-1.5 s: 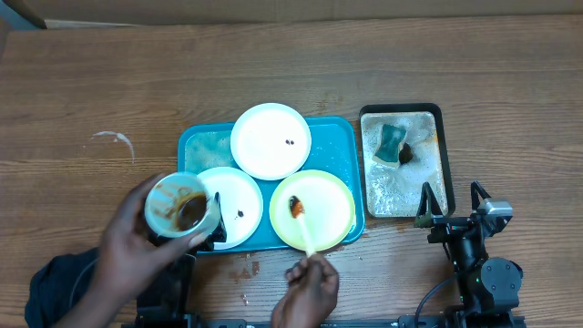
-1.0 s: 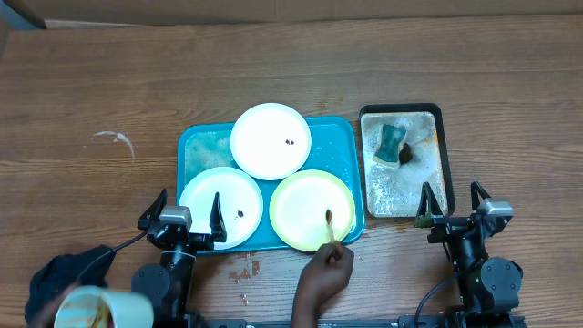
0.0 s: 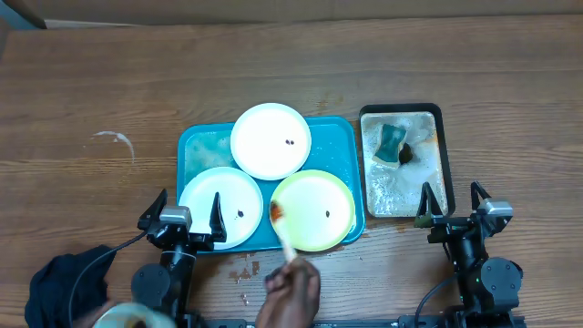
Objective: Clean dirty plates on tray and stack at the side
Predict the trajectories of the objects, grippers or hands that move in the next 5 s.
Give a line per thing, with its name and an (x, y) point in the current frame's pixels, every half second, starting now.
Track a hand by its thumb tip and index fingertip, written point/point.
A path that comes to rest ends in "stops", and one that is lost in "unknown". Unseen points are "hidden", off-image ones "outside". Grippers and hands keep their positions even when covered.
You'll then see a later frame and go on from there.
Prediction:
light blue sauce cup: (133, 323) (147, 299) (161, 275) (153, 267) hidden hidden hidden hidden hidden hidden hidden
small wooden spoon: (283, 234) (242, 265) (201, 296) (244, 270) (305, 242) (328, 230) (328, 226) (326, 227) (332, 228) (294, 215) (255, 201)
hand on the left: (137, 326)/(117, 302) (159, 318)/(134, 271) (181, 308)/(151, 240) (173, 301)/(136, 232) outside outside outside outside outside outside outside
hand on the right: (297, 262)/(291, 262) outside outside (289, 282)/(293, 278) (311, 264)/(317, 263) (325, 247)/(333, 247) (324, 244)/(332, 244) (320, 240)/(329, 239) (325, 243)/(333, 243) (295, 227)/(302, 225) (263, 208)/(269, 205)

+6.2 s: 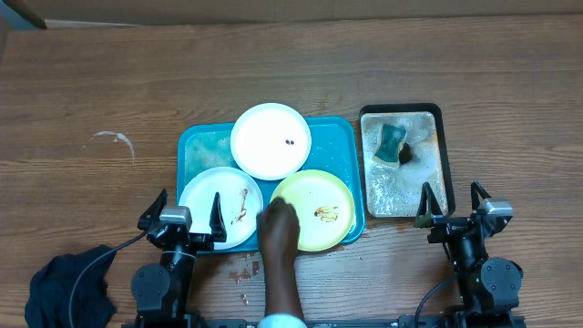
small wooden spoon: (274, 199) (294, 159) (292, 147) (291, 145) (297, 152) (292, 160) hidden hidden hidden hidden hidden
hand on the right: (271, 204)/(279, 200) (293, 172)/(301, 167) (294, 155)/(301, 151) (295, 152)/(301, 148) (300, 159)/(307, 153) (293, 178)/(300, 173) outside outside outside outside outside

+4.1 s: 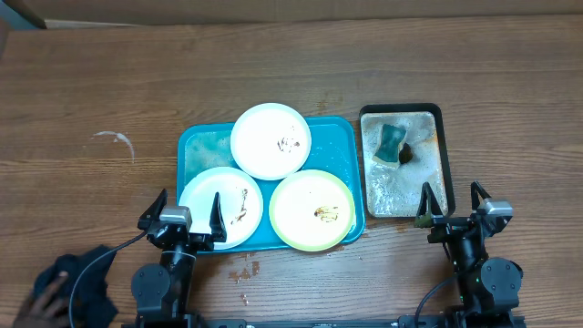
dark cloth: (75, 289) hidden hidden hidden hidden hidden (264, 304) (258, 323) hidden hidden hidden

